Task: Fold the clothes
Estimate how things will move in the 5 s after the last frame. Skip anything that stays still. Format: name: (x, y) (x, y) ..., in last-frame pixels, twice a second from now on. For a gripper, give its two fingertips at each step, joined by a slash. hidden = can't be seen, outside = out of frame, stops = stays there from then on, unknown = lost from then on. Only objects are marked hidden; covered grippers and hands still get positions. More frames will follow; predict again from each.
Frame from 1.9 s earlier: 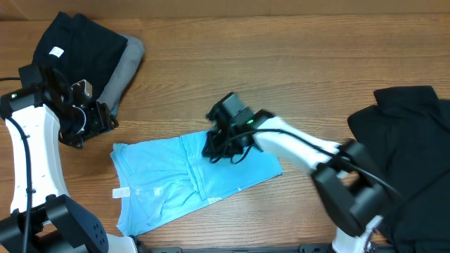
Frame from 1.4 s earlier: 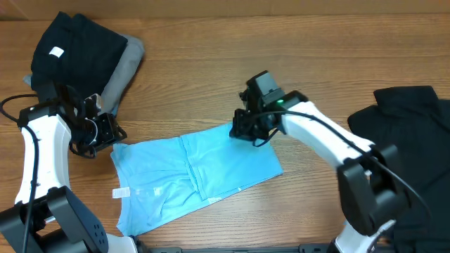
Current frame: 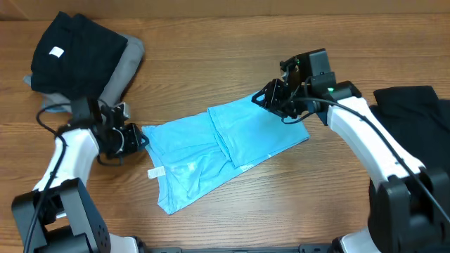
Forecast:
robot's left gripper: (143, 143)/(148, 140) (152, 148)/(155, 146) (125, 136)/(130, 131) (123, 157)/(140, 146) (141, 162)/(159, 153) (141, 161)/(162, 152) (140, 157)/(162, 148) (151, 152)/(166, 144) (152, 154)/(168, 145) (152, 156)/(167, 147) (156, 159)/(167, 152)
robot's right gripper: (253, 101)/(259, 104) (254, 110)/(260, 113) (256, 120)/(263, 123) (250, 134)/(258, 135) (255, 142)/(262, 143) (254, 143)/(263, 145) stops

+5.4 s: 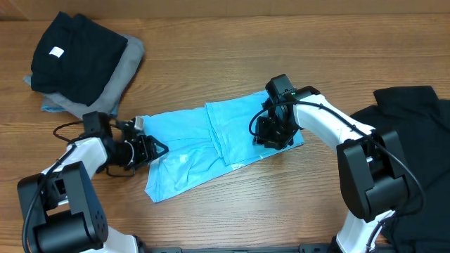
light blue T-shirt: (214, 142) (217, 141) (212, 145) (199, 151) (187, 144) (195, 142) stops
robot's left gripper: (159, 158)/(169, 152) (166, 156)/(172, 152) (167, 161)/(167, 161) (140, 173)/(140, 173) (129, 113)/(129, 113) (206, 125)/(206, 125) (218, 129)/(231, 130) (172, 105)/(181, 105) (167, 107)/(179, 107) stops
robot's right gripper: (254, 144)/(265, 146) (254, 145)/(265, 146) (258, 146)/(269, 148) (267, 139)/(278, 141) (288, 132)/(299, 136) (290, 132)/(301, 136) (287, 132)/(298, 135) (248, 148)/(258, 149) (205, 140)/(218, 139) (193, 139)/(205, 136) (220, 157)/(220, 157)

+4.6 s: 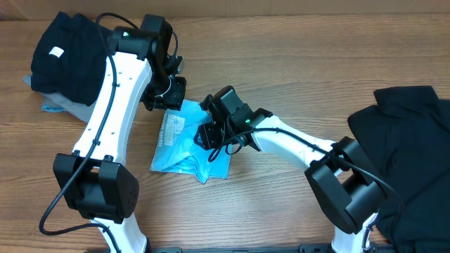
robot's left gripper: (167, 108)/(179, 108) (164, 107)/(177, 109) (162, 105)/(179, 107) (163, 105)/(178, 106) (163, 103)/(179, 104) (161, 103)/(181, 105) (161, 103)/(181, 106) (161, 103)/(181, 105) (161, 103)/(181, 105) (161, 101)/(181, 104) (160, 99)/(181, 102)
robot's right gripper: (195, 141)/(205, 138) (224, 158)/(224, 158) (220, 158)/(236, 155) (217, 149)/(224, 148) (236, 169)/(241, 169) (241, 153)/(251, 154) (229, 175)/(236, 174) (228, 127)/(238, 127) (227, 122)/(229, 122) (237, 107)/(242, 107) (245, 136)/(257, 137)

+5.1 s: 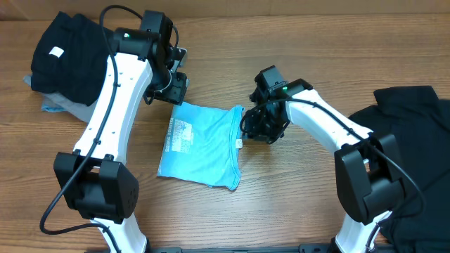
light blue T-shirt: (202, 145) (202, 145) (209, 147) (215, 149) (215, 150) (215, 150) (214, 150) (231, 143) (247, 136) (245, 137) (241, 139)
robot's left gripper: (162, 95)/(182, 100) (167, 121)/(179, 124) (157, 126)/(164, 127) (179, 116)/(191, 118) (189, 123)/(189, 123) (171, 120)/(186, 120) (168, 105)/(182, 105) (168, 108)/(181, 108) (179, 107)/(191, 108) (207, 135)/(210, 136) (194, 144)/(203, 147)
robot's right gripper: (242, 138)/(253, 139) (228, 152)/(230, 152) (244, 158)/(251, 158) (247, 155)/(247, 155) (251, 158)/(251, 158) (253, 158)/(262, 158) (227, 161)/(229, 161) (264, 142)/(264, 142) (274, 135)/(275, 136) (261, 166)/(265, 168) (272, 175)/(273, 175)

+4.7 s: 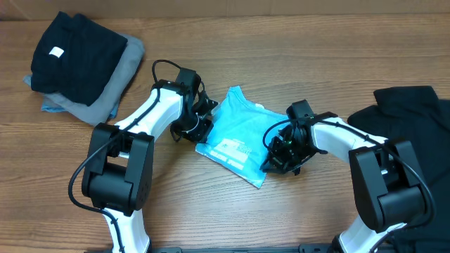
light blue T-shirt: (244, 137) (239, 141) (234, 144) (231, 145) (231, 145) (231, 145) (231, 145) (231, 147) (231, 152) (231, 156) (190, 91)
robot's left gripper: (203, 140)/(203, 140) (190, 152)/(199, 154) (198, 135)/(200, 135) (201, 167)/(202, 167) (179, 140)/(188, 140) (178, 123)/(197, 123) (188, 134)/(207, 133) (207, 139)/(221, 135) (224, 147)/(232, 147) (220, 150)/(221, 150) (186, 84)/(187, 84)
robot's right gripper: (262, 170)/(263, 171) (286, 171)/(287, 172) (277, 157)/(278, 158) (253, 181)/(256, 182) (275, 170)/(277, 171) (246, 146)/(250, 147) (246, 163)/(247, 164) (245, 163)/(247, 164) (245, 163)/(247, 164) (250, 166)/(250, 166) (254, 146)/(255, 146)

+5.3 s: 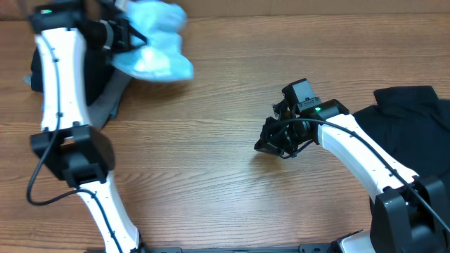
light blue T-shirt: (151, 43) (87, 30) (84, 26) (82, 28) (82, 36) (81, 43) (81, 46) (80, 46) (79, 47) stops
robot's left gripper: (136, 39)/(137, 39) (74, 22)/(76, 21) (64, 10)/(65, 8) (75, 45)/(84, 35) (40, 83)/(54, 66) (65, 81)/(81, 71) (89, 88)/(90, 88) (96, 79)/(98, 78) (75, 64)/(84, 59) (51, 71)/(54, 70) (32, 88)/(42, 80)
robot's right gripper: (256, 149)/(256, 149) (259, 156)/(259, 156) (260, 160)/(260, 160) (260, 159)/(261, 160) stops

